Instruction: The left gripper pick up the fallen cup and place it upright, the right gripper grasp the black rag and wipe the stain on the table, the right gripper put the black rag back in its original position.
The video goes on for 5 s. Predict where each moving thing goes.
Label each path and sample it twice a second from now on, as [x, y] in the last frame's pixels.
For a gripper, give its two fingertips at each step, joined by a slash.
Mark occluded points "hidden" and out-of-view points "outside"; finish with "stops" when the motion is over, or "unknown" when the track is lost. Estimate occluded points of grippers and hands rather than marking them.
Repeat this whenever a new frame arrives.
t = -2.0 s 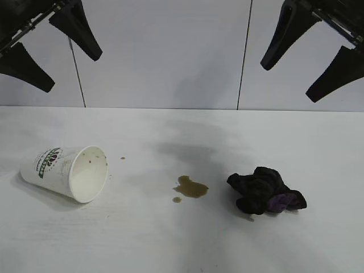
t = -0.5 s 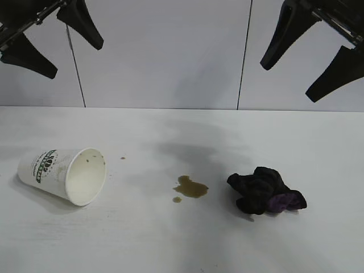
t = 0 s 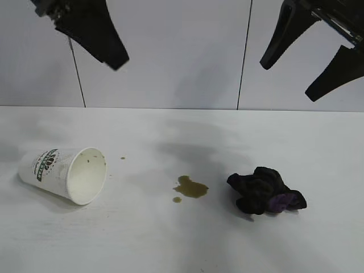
white paper cup: [64, 175] [64, 175] [64, 175] [64, 175] [64, 176] [65, 176] [83, 159] [94, 137] [82, 113] [70, 90] [63, 82]
left gripper: [115, 69]/[126, 59] [87, 133]/[112, 88] [66, 170]/[99, 123] [66, 181]/[93, 140] [60, 191]/[88, 150] [54, 201]/[82, 160] [79, 186]/[95, 146] [97, 161]/[102, 125] [90, 128]/[90, 100] [84, 95]/[78, 75] [80, 82]/[70, 66]

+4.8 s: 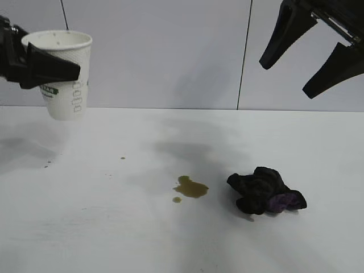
white paper cup: [61, 74] [66, 100] [70, 127] [72, 140] stops
left gripper: [79, 73]/[69, 58] [82, 101]/[73, 83] [86, 130]/[76, 109] [87, 142]/[76, 118] [80, 160]/[71, 134] outside outside outside outside outside outside

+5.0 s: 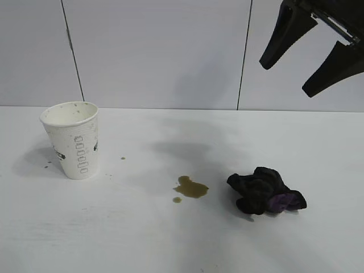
black rag: [266, 192] [266, 192] [266, 192] [265, 193] [251, 175] [192, 152] [167, 173] [209, 184] [226, 180] [175, 181] [196, 172]
right gripper: [264, 67]/[307, 94] [261, 105]/[303, 118] [252, 150]/[292, 151] [246, 190]/[272, 187] [243, 175]/[250, 175] [185, 154]/[192, 154] [157, 178]/[164, 179] [199, 191]/[206, 191] [217, 187]/[224, 188] [166, 188]/[173, 188] [186, 178]/[194, 179]

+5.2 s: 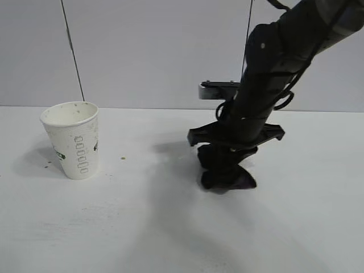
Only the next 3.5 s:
black rag: [225, 169] [289, 184] [221, 192] [228, 196] stops
right gripper: [216, 176]/[224, 176] [278, 183]/[286, 183] [208, 180]/[215, 181] [216, 174]/[241, 174] [220, 158]/[262, 158] outside outside outside

